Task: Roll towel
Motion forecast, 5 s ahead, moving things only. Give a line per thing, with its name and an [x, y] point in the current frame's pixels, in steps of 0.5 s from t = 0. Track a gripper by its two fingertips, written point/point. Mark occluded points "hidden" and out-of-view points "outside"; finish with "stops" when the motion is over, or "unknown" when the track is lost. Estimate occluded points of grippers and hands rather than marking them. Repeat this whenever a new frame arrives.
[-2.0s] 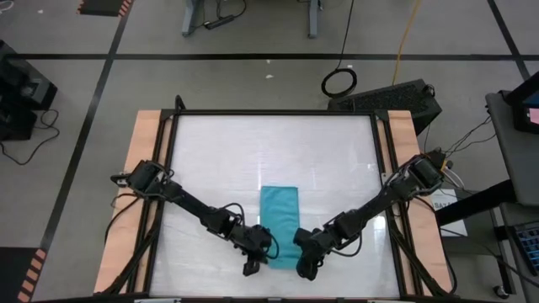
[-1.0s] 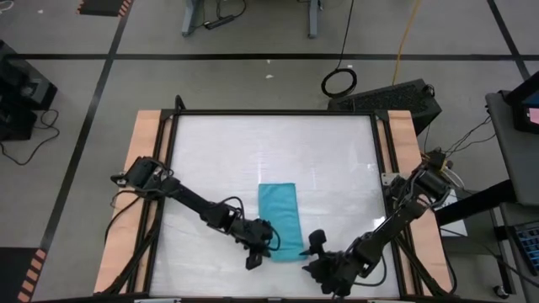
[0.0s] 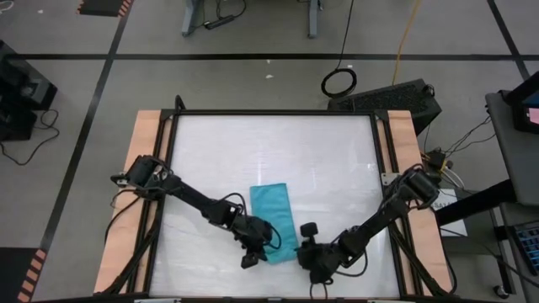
teal towel: [275, 224] [277, 225] [277, 225] [277, 225] [276, 228] [276, 231] [277, 234] [278, 238] [279, 238] [277, 222] [276, 189]
robot's left gripper: [267, 259]/[267, 260] [268, 249]/[268, 249] [261, 258]/[261, 258] [257, 260]/[257, 261] [256, 263]/[256, 263] [258, 267]/[259, 268] [256, 266]/[257, 270] [252, 252]/[252, 256] [262, 230]/[262, 234] [257, 216]/[257, 221] [247, 209]/[247, 214]
robot's right gripper: [296, 253]/[295, 250] [299, 260]/[299, 260] [298, 262]/[298, 262] [295, 257]/[295, 257] [295, 260]/[295, 259] [297, 260]/[297, 260] [296, 263]/[295, 257] [295, 257]/[294, 248] [284, 241]/[284, 234] [279, 218]/[279, 213] [279, 181]/[281, 178]

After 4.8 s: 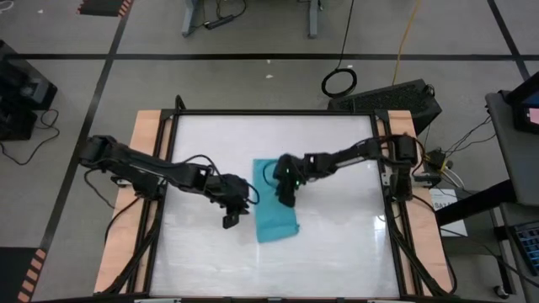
teal towel: [275, 199] [279, 173] [281, 169] [283, 168] [283, 168] [283, 168] [283, 168] [283, 168] [283, 168] [284, 170] [283, 176]
robot's left gripper: [250, 209]/[250, 214] [247, 214]/[246, 220] [258, 207]/[255, 219] [262, 195]/[260, 205] [264, 199]/[262, 208] [264, 200]/[263, 204] [263, 202]/[263, 203] [263, 200]/[263, 201] [263, 201]/[263, 201] [263, 201]/[263, 202] [264, 211]/[264, 212]
robot's right gripper: [278, 195]/[279, 190] [283, 169]/[285, 166] [284, 163]/[286, 158] [286, 191]/[286, 182] [296, 210]/[295, 202] [297, 212]/[295, 201] [295, 203]/[295, 194] [291, 208]/[290, 195] [292, 207]/[290, 191] [292, 205]/[292, 202] [295, 210]/[295, 210]

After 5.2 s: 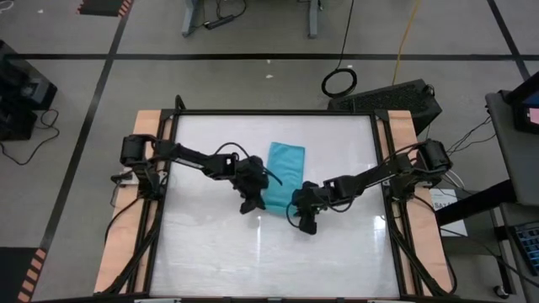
teal towel: [282, 178] [286, 183] [287, 183] [287, 183] [288, 184] [288, 184] [289, 184] [289, 184] [289, 185] [287, 188] [285, 192]
robot's left gripper: [265, 208]/[264, 209] [266, 211]/[266, 211] [269, 212]/[270, 213] [269, 212]/[269, 212] [268, 211]/[269, 212] [270, 208]/[270, 213] [273, 212]/[268, 220] stops
robot's right gripper: [296, 215]/[296, 215] [298, 219]/[298, 219] [298, 224]/[300, 217] [305, 222]/[303, 210] [302, 223]/[299, 212] [301, 220]/[300, 212] [301, 215]/[301, 214] [301, 215]/[301, 214] [301, 216]/[301, 215] [301, 220]/[301, 219] [301, 224]/[302, 223]

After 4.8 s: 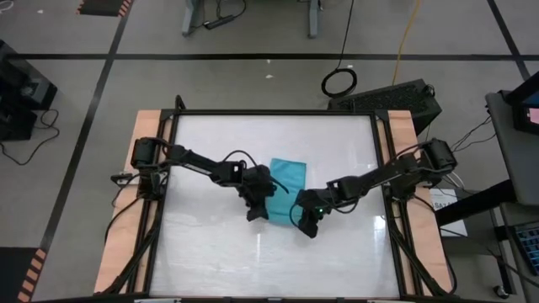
teal towel: [286, 192] [283, 192] [281, 193] [280, 193] [280, 193] [278, 194] [277, 196] [278, 199] [278, 199] [279, 198] [279, 204]
robot's left gripper: [267, 218]/[267, 218] [265, 219]/[265, 219] [263, 219]/[263, 219] [263, 218]/[263, 218] [263, 218]/[263, 218] [262, 220]/[262, 220] [258, 210]/[258, 216] [266, 218]/[261, 228] [266, 220]/[261, 229] [266, 211]/[262, 222] [263, 222]/[263, 223]

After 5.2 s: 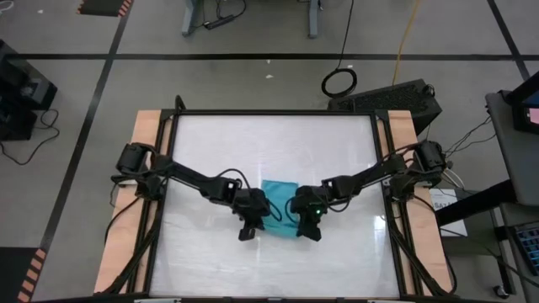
teal towel: [279, 209] [277, 207] [275, 205] [274, 202] [270, 199] [265, 201] [264, 204] [264, 207] [265, 209] stops
robot's left gripper: [263, 228]/[263, 228] [258, 228]/[258, 228] [258, 225]/[258, 226] [260, 221]/[260, 221] [261, 221]/[261, 221] [260, 225]/[260, 225] [260, 227]/[260, 228] [255, 232]/[255, 233] [249, 232]/[249, 232] [245, 231]/[245, 232] [244, 231]/[244, 232]
robot's right gripper: [298, 235]/[298, 235] [294, 229]/[294, 228] [295, 226]/[295, 217] [299, 236]/[295, 224] [294, 229]/[290, 219] [287, 219]/[284, 209] [286, 215]/[282, 205] [285, 222]/[285, 221] [283, 234]/[283, 233] [280, 236]/[280, 235] [279, 237]/[280, 231]

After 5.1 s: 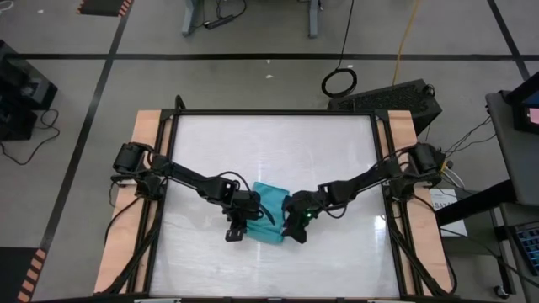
robot's left gripper: [244, 231]/[244, 232] [245, 231]/[245, 232] [245, 232]/[245, 232] [244, 233]/[244, 234] [244, 233]/[244, 234] [245, 231]/[244, 235] [248, 224]/[244, 231] [252, 234]/[244, 248] [251, 230]/[246, 243] [251, 231]/[251, 232] [249, 235]/[249, 236]
robot's right gripper: [281, 235]/[282, 228] [292, 258]/[287, 245] [281, 255]/[276, 243] [278, 238]/[274, 227] [277, 234]/[274, 223] [276, 229]/[276, 226] [280, 236]/[280, 236] [280, 235]/[280, 234] [279, 234]/[279, 234] [282, 236]/[282, 236] [283, 239]/[284, 236]

